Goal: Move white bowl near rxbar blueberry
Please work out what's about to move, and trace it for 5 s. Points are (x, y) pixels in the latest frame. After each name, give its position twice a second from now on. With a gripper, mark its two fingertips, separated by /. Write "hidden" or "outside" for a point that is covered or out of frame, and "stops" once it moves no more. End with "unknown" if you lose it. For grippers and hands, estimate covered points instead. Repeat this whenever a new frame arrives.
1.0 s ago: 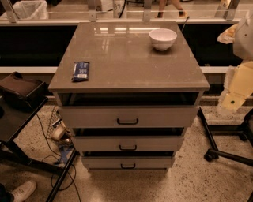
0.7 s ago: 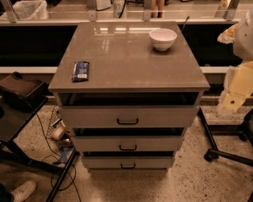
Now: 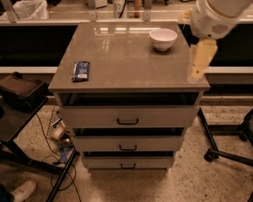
robot gripper: (193, 82)/(191, 73) (175, 60)/(173, 49) (173, 53)/(170, 41) (174, 51)/(171, 38) (176, 50)/(174, 37) (175, 52)/(173, 38) (170, 59)/(169, 40) (165, 65)/(164, 43) (163, 62)/(163, 46) (163, 56)/(163, 48) (162, 54)/(162, 48)

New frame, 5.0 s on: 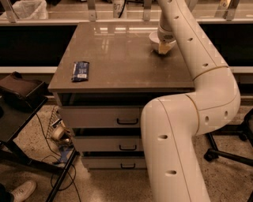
white bowl: (163, 43) (161, 37) (157, 21) (152, 12) (148, 13) (142, 16) (133, 24) (121, 39) (117, 55) (113, 59) (107, 57)
robot gripper: (162, 54)/(162, 48) (161, 49)/(161, 43) (158, 33)/(158, 28) (155, 24)/(154, 19) (151, 25)/(150, 20) (145, 30)/(144, 24) (136, 39)/(135, 32) (128, 55)/(126, 47) (125, 71)/(123, 63) (122, 74)/(120, 66) (117, 72)/(115, 64)

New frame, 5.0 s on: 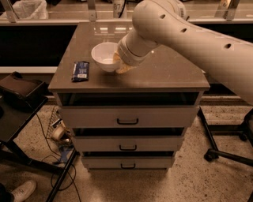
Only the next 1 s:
white bowl: (107, 57) (108, 61) (109, 64)
robot gripper: (117, 72)/(115, 64) (120, 76)/(113, 64) (122, 79)/(111, 64)

